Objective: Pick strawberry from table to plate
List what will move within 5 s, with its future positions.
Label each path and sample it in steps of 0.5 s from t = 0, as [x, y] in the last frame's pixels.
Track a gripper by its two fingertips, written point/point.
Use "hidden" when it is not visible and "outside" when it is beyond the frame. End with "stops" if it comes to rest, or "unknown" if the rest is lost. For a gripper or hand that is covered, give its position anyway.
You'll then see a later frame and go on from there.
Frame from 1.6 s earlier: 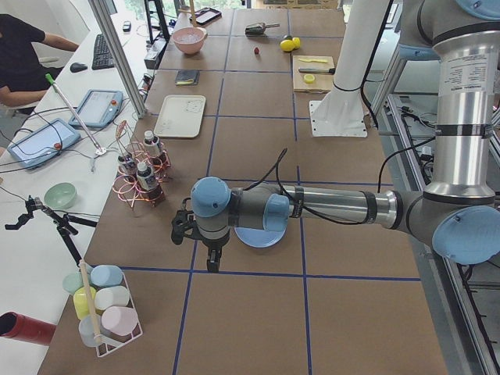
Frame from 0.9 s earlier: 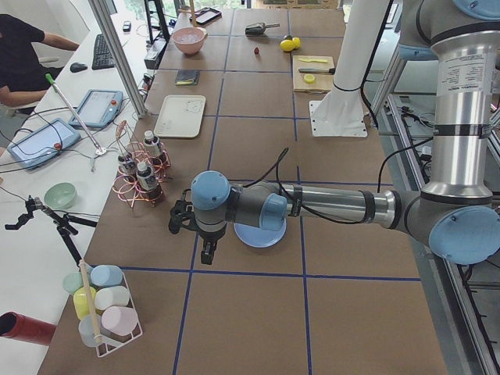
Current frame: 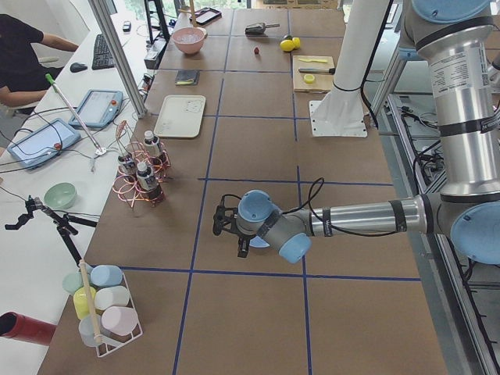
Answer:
blue plate: [260, 228] [260, 228] [260, 228] [260, 227] [260, 225] [260, 224] [260, 223] [250, 200] [234, 162] [229, 132] [245, 118]
robot's left gripper: [240, 250]/[244, 225] [248, 257]/[250, 234] [252, 254]/[255, 234] [254, 251]/[256, 237] [255, 249]/[256, 241] [256, 249]/[257, 245] [257, 247]/[258, 244] [245, 224]/[245, 223] [224, 183]/[224, 182] [234, 142]/[234, 141] [253, 126]/[253, 125]

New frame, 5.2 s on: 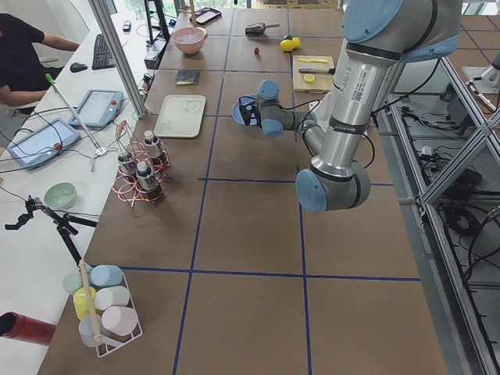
robot's left gripper: [260, 126]/[260, 125] [264, 127]/[264, 126] [265, 132]/[261, 120] [249, 130]/[243, 114] [231, 130]/[228, 113] [219, 134]/[219, 118] [215, 147]/[217, 130] stops
robot's right gripper: [236, 5]/[235, 1] [236, 5]/[235, 2] [236, 6]/[236, 2] [235, 8]/[236, 4] [235, 19]/[236, 15] [240, 31]/[241, 27] [249, 44]/[249, 38] [253, 52]/[253, 45] [255, 54]/[255, 47] stops

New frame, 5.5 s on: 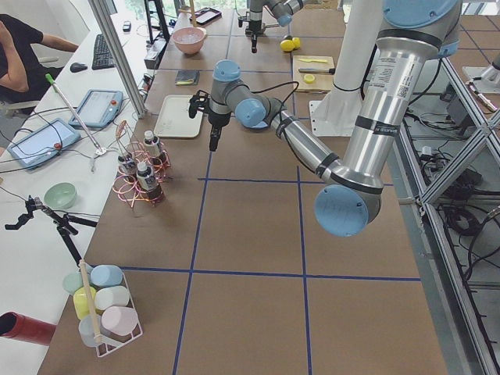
red strawberry: [254, 50] [247, 57] [252, 79] [256, 99] [256, 105] [257, 110] [257, 115] stops
robot's left gripper: [212, 153]/[217, 136] [203, 169]/[211, 153] [193, 185]/[203, 169] [192, 189]/[202, 173] [192, 190]/[202, 173] [191, 190]/[201, 174] [191, 191]/[201, 175] [189, 191]/[199, 174] [187, 191]/[197, 174] [183, 208]/[193, 188] [181, 250]/[194, 226]
robot's right gripper: [251, 53]/[251, 51] [243, 61]/[244, 59] [249, 81]/[250, 79] [254, 102]/[255, 99] [254, 111]/[255, 108] [254, 114]/[255, 110] [253, 117]/[254, 113] [253, 117]/[255, 111] [247, 99]/[251, 90] [238, 66]/[239, 56] [234, 35]/[233, 27]

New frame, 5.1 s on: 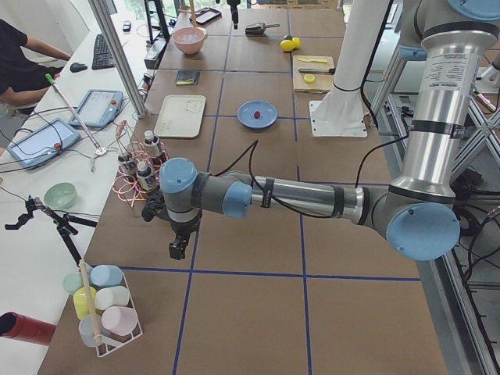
robot's left gripper: [182, 254]/[195, 230] [197, 275]/[208, 249] [201, 278]/[211, 252] [206, 283]/[216, 256] stops
robot's right gripper: [235, 31]/[233, 23] [246, 13]/[243, 7] [248, 6]/[245, 1] [249, 7]/[246, 1] [250, 7]/[247, 2] [249, 6]/[247, 1] stops

